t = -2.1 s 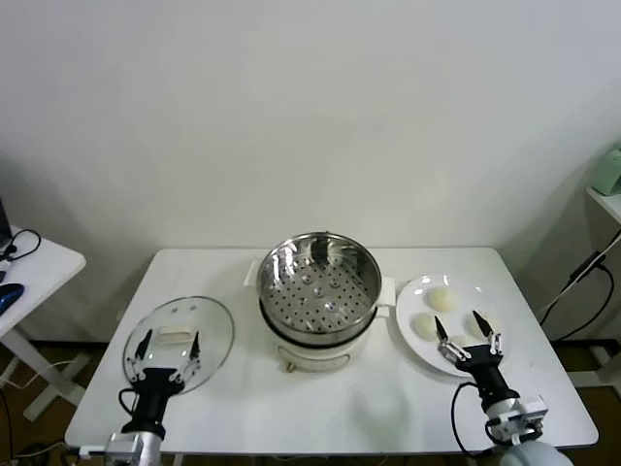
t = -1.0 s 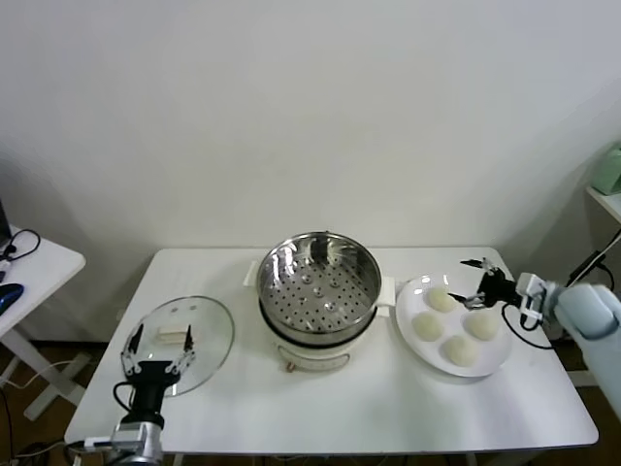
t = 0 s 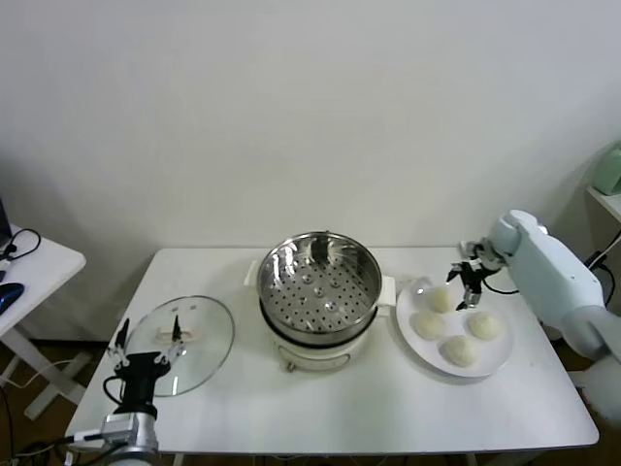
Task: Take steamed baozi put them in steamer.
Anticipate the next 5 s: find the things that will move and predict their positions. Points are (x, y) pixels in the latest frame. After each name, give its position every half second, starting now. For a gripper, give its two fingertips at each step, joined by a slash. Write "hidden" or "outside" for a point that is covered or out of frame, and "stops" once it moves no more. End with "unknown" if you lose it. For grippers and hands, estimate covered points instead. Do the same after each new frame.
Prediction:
white steamed baozi: (441, 299) (440, 299) (439, 298) (436, 288) (428, 263) (402, 238) (355, 233) (329, 255) (324, 266) stops
robot's right gripper: (443, 282)/(451, 311) (435, 284)/(442, 312) (437, 286)/(443, 314) (436, 288)/(441, 311) (431, 266)/(438, 289) (387, 216)/(402, 239) (332, 233)/(359, 248) (312, 260)/(341, 268) (309, 270)/(337, 275) (308, 268)/(342, 273) (333, 255)/(368, 266)

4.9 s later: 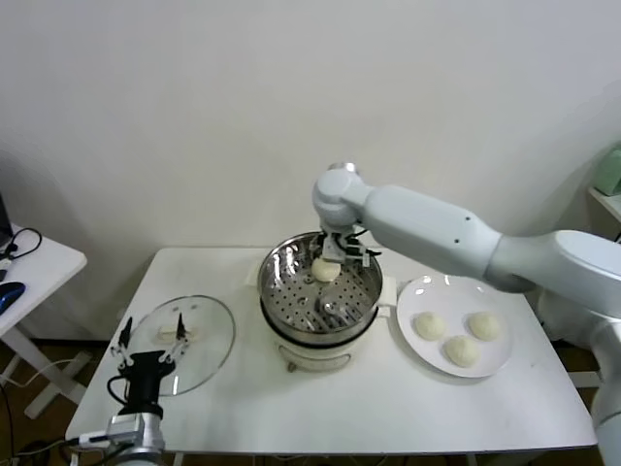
white steamed baozi: (428, 325) (428, 325) (428, 325) (428, 325) (428, 325) (425, 309) (422, 293) (411, 276) (365, 256) (324, 246) (300, 272)
robot's left gripper: (128, 322)/(176, 317) (127, 320)/(175, 315) (123, 323)/(172, 319) (123, 329)/(172, 324) (124, 331)/(172, 326) (126, 331)/(173, 326) (126, 331)/(173, 326) (132, 331)/(179, 327) (139, 332)/(187, 330) (145, 331)/(191, 331) (146, 330)/(193, 330)
robot's right gripper: (324, 258)/(359, 266) (390, 251)/(416, 279) (432, 276)/(449, 307) (429, 304)/(442, 335) (424, 310)/(436, 341) (424, 316)/(434, 341) (423, 309)/(432, 333) (409, 250)/(414, 273) (366, 214)/(369, 237) (317, 244)/(321, 268) (294, 267)/(300, 290)

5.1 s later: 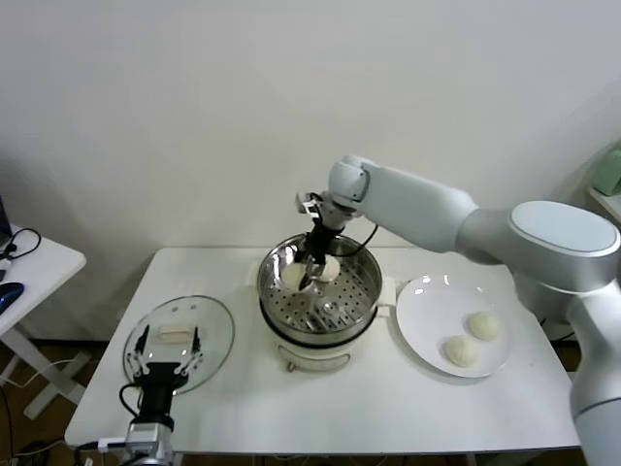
white steamed baozi: (295, 277) (293, 285) (293, 290) stops
white steamed baozi: (461, 350) (461, 350) (461, 350) (461, 350) (461, 350) (461, 350) (461, 350) (461, 350) (460, 350) (458, 350) (445, 317)
robot's left gripper: (146, 330)/(192, 330) (147, 331)/(193, 332) (148, 333)/(194, 333) (148, 332)/(195, 332) (150, 331)/(196, 331) (143, 333)/(190, 333) (139, 338)/(186, 338) stops
robot's right gripper: (292, 270)/(298, 293) (289, 277)/(294, 300) (290, 280)/(296, 304) (296, 276)/(305, 305) (333, 263)/(349, 295) (420, 279)/(439, 313) (455, 319)/(473, 355) (457, 329)/(476, 364) (451, 335)/(469, 368) (451, 340)/(465, 366) (437, 310)/(455, 335)

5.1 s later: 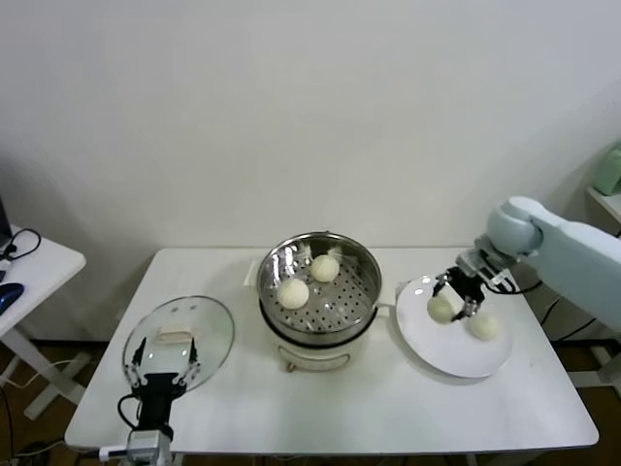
white steamed baozi: (441, 309) (404, 274) (359, 281) (336, 296) (330, 308) (324, 317) stops
robot's left gripper: (142, 342)/(188, 341) (144, 343)/(190, 343) (148, 344)/(194, 343) (149, 344)/(194, 345) (151, 344)/(196, 346) (150, 343)/(195, 344) (149, 343)/(194, 344) (152, 338)/(197, 339) (156, 335)/(200, 337) (151, 339)/(196, 339) (151, 341)/(196, 341)
robot's right gripper: (431, 298)/(450, 323) (389, 263)/(419, 279) (342, 283)/(374, 287) (308, 304)/(339, 304) (308, 322)/(338, 322) (306, 326)/(344, 325) (309, 312)/(349, 312) (348, 264)/(384, 282) (439, 263)/(459, 294) (485, 289)/(500, 321) (484, 310)/(498, 341)

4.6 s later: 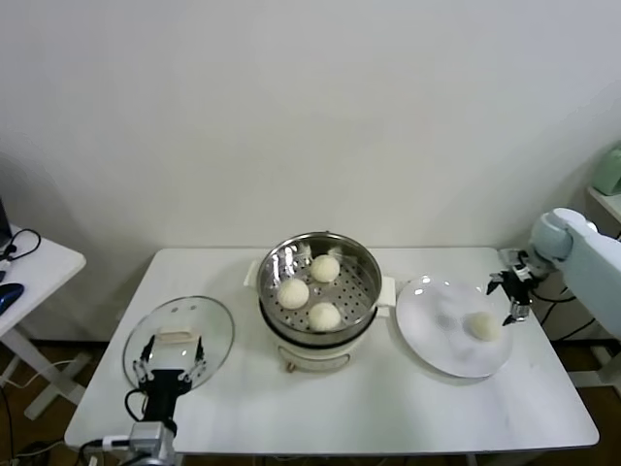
white steamed baozi: (483, 325) (483, 325) (483, 325) (483, 323) (460, 298) (423, 258) (376, 242) (347, 267) (348, 284) (352, 290) (351, 292)
robot's left gripper: (151, 339)/(196, 340) (151, 341)/(196, 342) (152, 342)/(196, 342) (152, 342)/(196, 343) (152, 341)/(197, 342) (158, 337)/(203, 338) (173, 327)/(218, 328) (179, 324)/(224, 325) stops
robot's right gripper: (487, 295)/(501, 327) (483, 310)/(496, 341) (478, 313)/(491, 343) (477, 314)/(488, 341) (473, 305)/(482, 330) (432, 252)/(435, 276) (377, 230)/(380, 253) (341, 256)/(344, 279) (343, 278)/(347, 301) (349, 281)/(353, 304) (345, 278)/(350, 306)

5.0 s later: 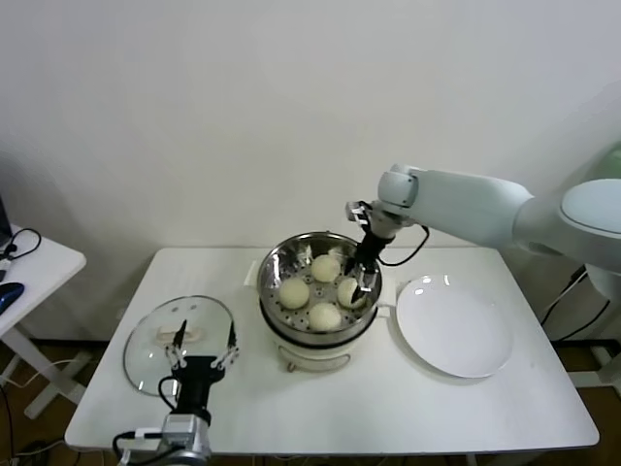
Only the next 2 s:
robot's left gripper: (183, 324)/(228, 325) (179, 322)/(224, 323) (167, 318)/(213, 319) (163, 311)/(210, 313) (161, 312)/(208, 315)
robot's right gripper: (345, 278)/(350, 306) (343, 248)/(347, 278) (363, 224)/(364, 257) (400, 219)/(390, 252) (416, 221)/(391, 248)

